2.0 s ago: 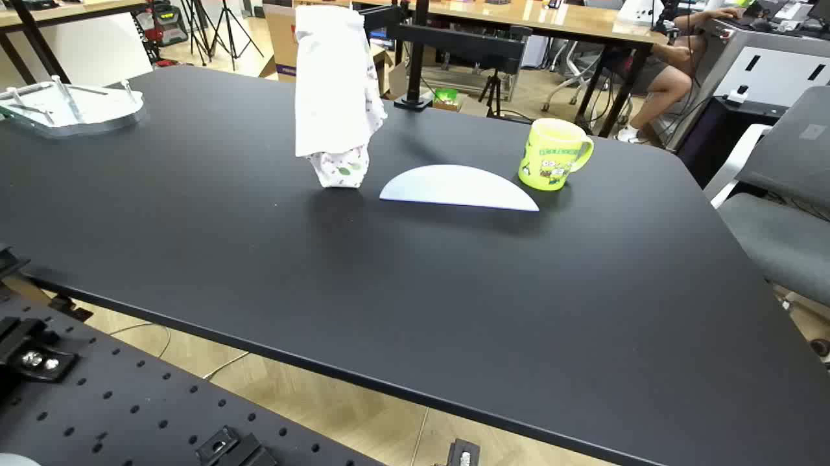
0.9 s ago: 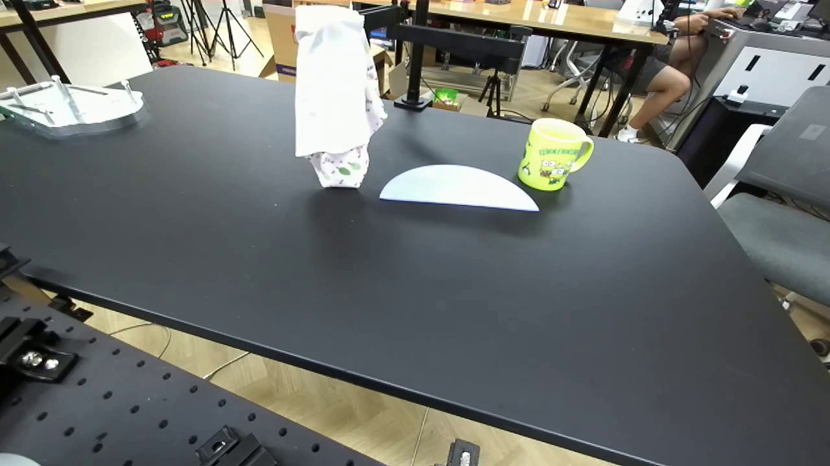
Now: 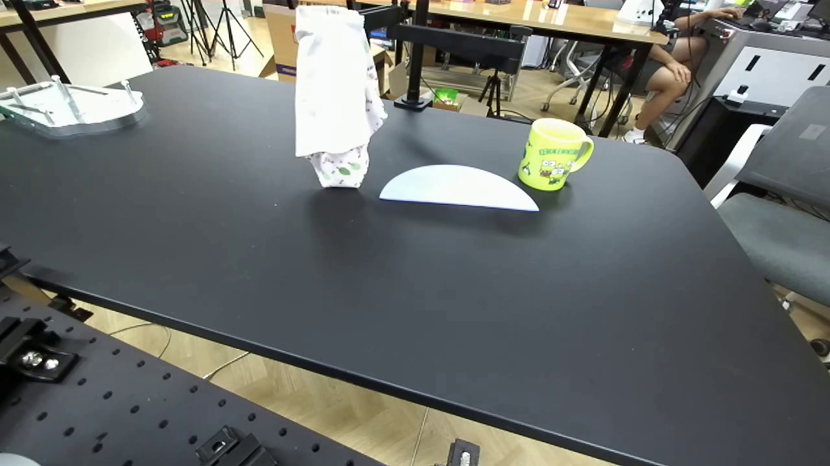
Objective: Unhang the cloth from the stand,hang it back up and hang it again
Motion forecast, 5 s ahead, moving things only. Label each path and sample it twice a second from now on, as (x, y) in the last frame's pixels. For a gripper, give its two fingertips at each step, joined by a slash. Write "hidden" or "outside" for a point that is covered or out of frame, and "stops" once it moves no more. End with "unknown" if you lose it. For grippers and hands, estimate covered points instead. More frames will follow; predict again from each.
white patterned cloth: (337, 98) (337, 100) (338, 100) (338, 100) (338, 100) (338, 100) (338, 100) (338, 100) (338, 99) (354, 93) (381, 83)
robot gripper: outside (308, 16)/(330, 17) (315, 15)/(322, 17) (307, 12)/(324, 14) outside outside outside (337, 12)/(345, 13) (338, 12)/(343, 13) outside outside

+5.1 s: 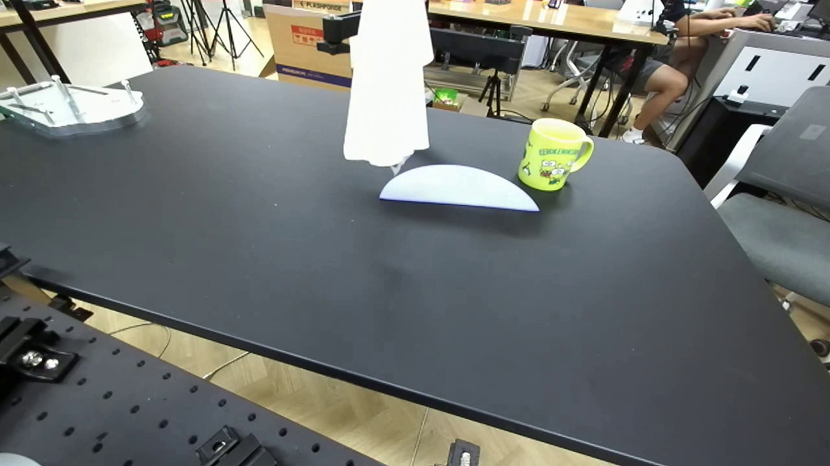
white patterned cloth: (388, 80) (405, 115) (422, 150) (429, 167) stops
robot gripper: outside outside outside outside outside outside outside (403, 18)/(469, 18) (405, 36)/(471, 37) (408, 58)/(474, 61) (410, 80)/(476, 85)

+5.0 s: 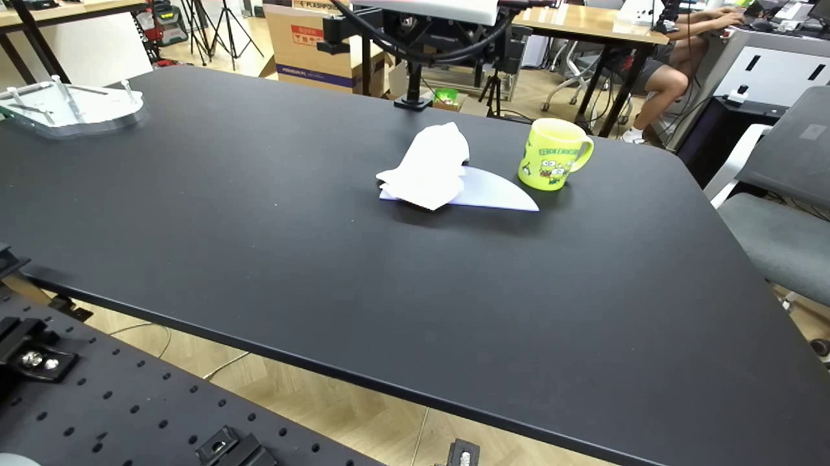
white patterned cloth: (428, 170) (428, 170) (428, 170) (428, 170) (429, 172) (430, 174) (434, 172) (444, 157) (431, 111) (395, 42) (361, 16)
robot gripper: (410, 80)/(476, 85) (407, 95)/(471, 102) (404, 110)/(466, 119) (402, 125)/(461, 135) (415, 141)/(457, 148) (428, 156)/(453, 161) (442, 157)/(450, 159) (451, 129)/(454, 129) outside outside outside

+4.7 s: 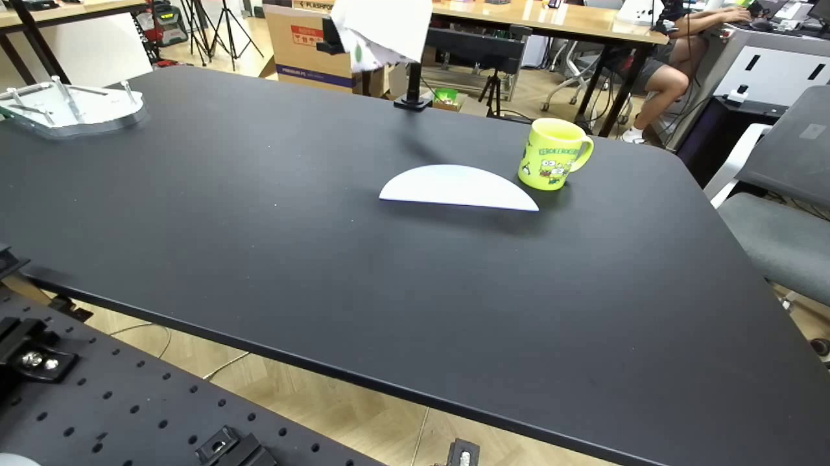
white patterned cloth: (383, 19) (350, 15) (327, 19) (331, 42) (331, 45) (332, 47) (332, 43) (333, 50) stops

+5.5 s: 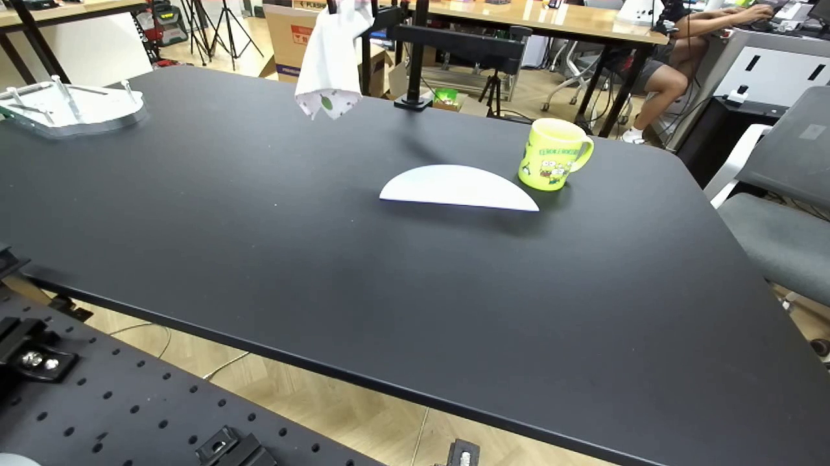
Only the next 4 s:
white patterned cloth: (332, 60) (333, 56) (334, 50) (342, 30) (372, 59) (402, 87) (428, 116) (430, 148) (432, 181)
robot gripper: (333, 14)/(375, 17) (336, 9)/(364, 11) (338, 5)/(355, 5) outside outside outside (431, 92)/(439, 91) (426, 118)/(449, 123) (421, 145)/(460, 155)

